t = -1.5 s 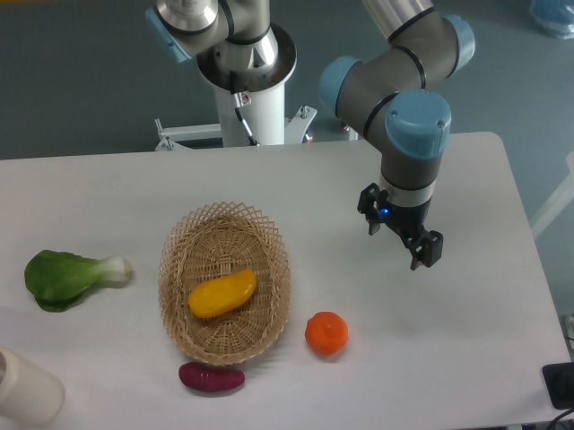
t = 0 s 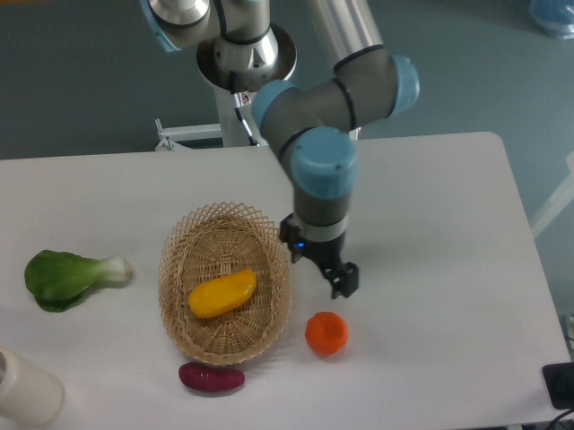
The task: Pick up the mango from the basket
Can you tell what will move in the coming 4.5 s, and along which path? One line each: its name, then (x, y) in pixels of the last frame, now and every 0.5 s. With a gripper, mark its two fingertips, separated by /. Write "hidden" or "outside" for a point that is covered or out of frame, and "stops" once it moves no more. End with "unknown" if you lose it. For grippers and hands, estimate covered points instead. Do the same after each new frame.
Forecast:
yellow mango: (222, 294) (222, 294) (222, 294) (222, 294) (222, 295) (232, 296) (272, 285) (325, 274) (369, 268) (392, 265)
gripper: (336, 293)/(299, 260) (276, 305)/(242, 271) (245, 308)/(212, 275) (230, 311)/(199, 277) (225, 313)/(202, 290) (221, 312)/(207, 300) (271, 301)/(254, 289) (325, 289)/(306, 276) (372, 285)/(353, 273) (402, 278)/(383, 265)

